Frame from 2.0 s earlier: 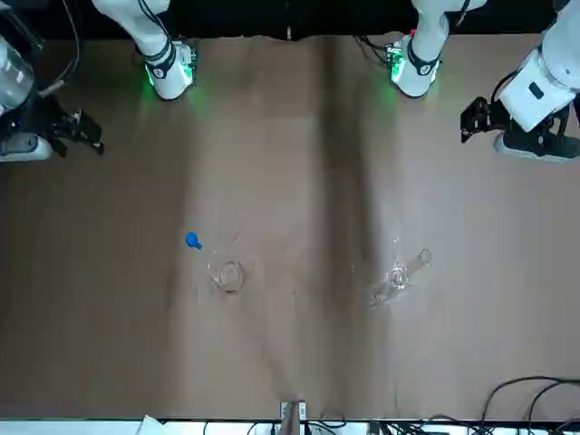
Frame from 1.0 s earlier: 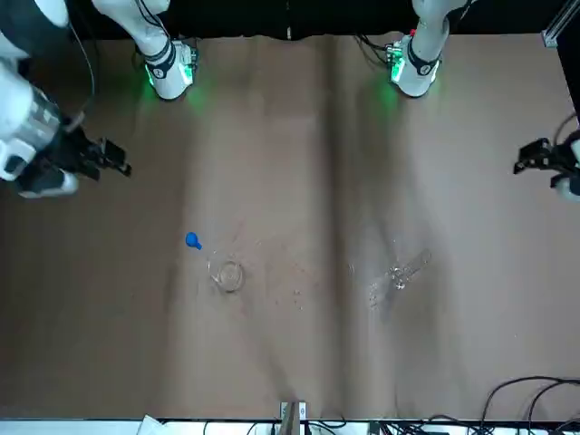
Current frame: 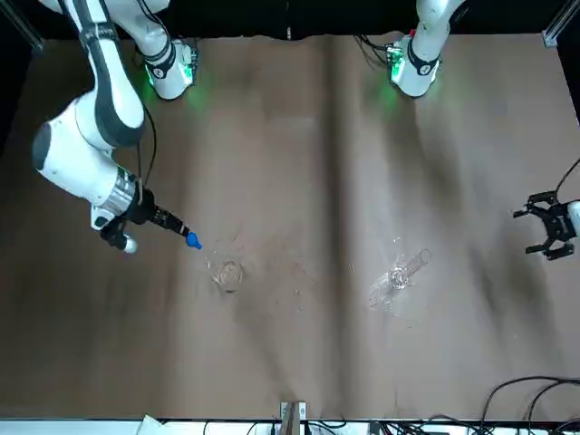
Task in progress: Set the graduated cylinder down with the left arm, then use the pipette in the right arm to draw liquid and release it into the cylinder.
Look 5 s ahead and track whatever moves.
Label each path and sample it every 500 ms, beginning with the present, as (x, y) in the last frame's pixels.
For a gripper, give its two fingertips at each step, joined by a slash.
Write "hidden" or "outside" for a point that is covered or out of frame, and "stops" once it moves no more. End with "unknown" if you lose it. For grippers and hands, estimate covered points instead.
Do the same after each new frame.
clear graduated cylinder: (411, 268) (411, 268) (411, 268) (411, 268) (411, 268) (411, 268) (411, 268) (411, 268) (411, 268) (411, 268) (399, 264)
left gripper: (191, 237)/(186, 231) (196, 243)/(193, 238) (197, 245)/(195, 239) (195, 243)/(194, 239) (194, 243)/(194, 238) (194, 243)/(193, 237) (196, 244)/(195, 239) (196, 244)/(195, 239) (195, 245)/(194, 240) (194, 246)/(193, 241) (190, 245)/(189, 240)
right gripper: (514, 216)/(527, 251) (491, 226)/(500, 264) (468, 221)/(471, 258) (437, 220)/(440, 258) (422, 227)/(425, 265) (416, 238)/(418, 274) (407, 246)/(410, 279) (404, 253)/(407, 278) (403, 258)/(406, 279) (403, 263)/(405, 280) (390, 260)/(391, 276)

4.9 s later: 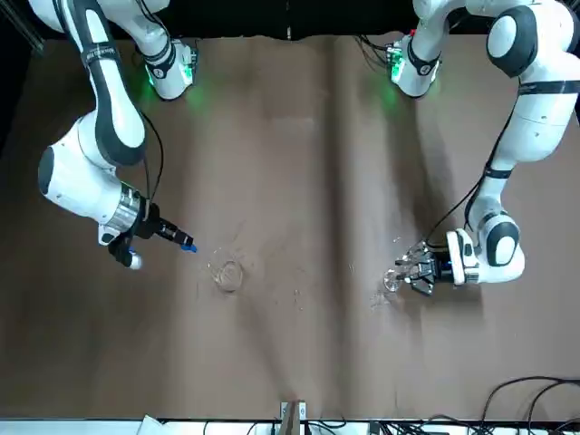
glass pipette with blue bulb: (205, 260) (201, 256) (193, 256) (190, 249) (186, 243) (185, 241) (184, 242) (189, 239) (198, 233) (206, 226) (214, 218)
clear graduated cylinder: (405, 266) (363, 253) (330, 243) (319, 245) (309, 247) stops
left gripper: (190, 246)/(189, 240) (184, 243)/(183, 237) (173, 242)/(173, 237) (168, 234)/(168, 229) (164, 227)/(164, 222) (161, 226)/(162, 220) (159, 226)/(160, 221) (162, 223)/(163, 218) (169, 218)/(170, 213) (176, 211)/(178, 205) (184, 203)/(185, 198)
right gripper: (396, 263)/(397, 278) (353, 245)/(352, 260) (324, 237)/(322, 251) (315, 239)/(312, 254) (307, 240)/(304, 258) (309, 236)/(309, 268) (332, 248)/(334, 285) (371, 255)/(374, 291) (411, 252)/(417, 289) (454, 232)/(469, 266) (477, 212)/(482, 210)

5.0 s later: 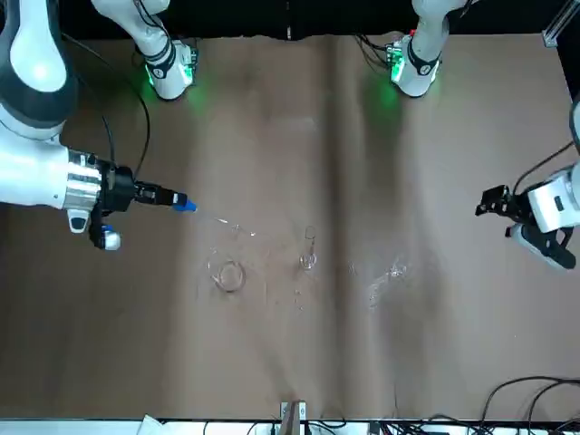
glass pipette with blue bulb: (214, 218) (227, 209) (239, 208) (252, 208) (261, 206) (270, 205) (271, 208) (273, 210) stops
left gripper: (184, 203)/(185, 198) (197, 193)/(198, 187) (210, 191)/(212, 185) (224, 189)/(225, 184) (234, 187)/(236, 182) (243, 186)/(244, 181) (246, 189)/(248, 183) (248, 191)/(251, 185) (250, 191)/(252, 186) (252, 191)/(255, 185) (254, 190)/(257, 184)
right gripper: (477, 212)/(482, 210) (454, 193)/(455, 201) (451, 188)/(453, 196) (450, 183)/(452, 192) (442, 175)/(444, 183) (437, 167)/(439, 176) (442, 161)/(444, 171) (446, 156)/(448, 166) stops

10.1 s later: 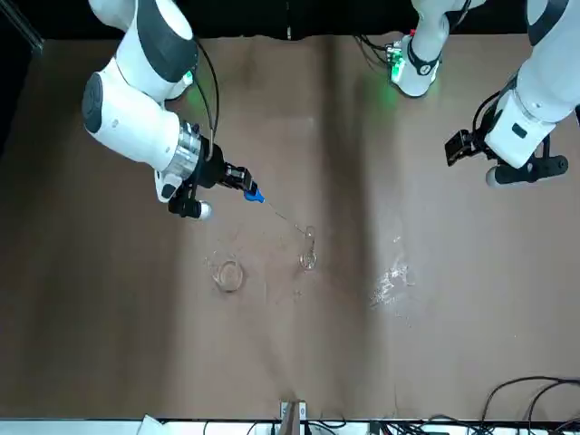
glass pipette with blue bulb: (277, 213) (277, 213) (276, 213) (275, 213) (275, 213) (273, 214) (270, 209) (267, 205) (247, 211) (203, 241) (194, 247)
left gripper: (253, 193)/(256, 187) (253, 193)/(256, 187) (252, 193)/(255, 187) (251, 193)/(255, 187) (251, 193)/(254, 187) (249, 194)/(253, 188) (247, 189)/(251, 183) (244, 184)/(248, 178) (226, 188)/(230, 181) (183, 219)/(188, 211) (174, 225)/(178, 217)

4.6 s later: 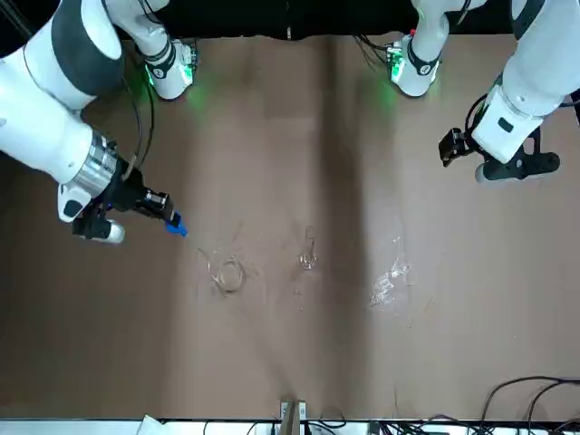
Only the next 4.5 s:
glass pipette with blue bulb: (194, 247) (193, 247) (196, 249) (206, 259) (209, 266) (210, 267) (210, 269) (208, 267) (206, 260) (206, 260)
left gripper: (175, 225)/(179, 217) (174, 225)/(177, 217) (177, 228)/(180, 221) (190, 238)/(194, 230) (197, 245)/(202, 234) (200, 248)/(205, 236) (203, 250)/(209, 239) (205, 251)/(211, 242) (196, 245)/(201, 237) (170, 228)/(174, 221)
right gripper: (441, 157)/(445, 167) (443, 153)/(447, 163) (446, 150)/(449, 160) (452, 150)/(454, 160) (456, 151)/(458, 161) (452, 150)/(454, 160) (448, 148)/(450, 158) (449, 147)/(451, 157) (456, 149)/(457, 158) (463, 151)/(465, 160)

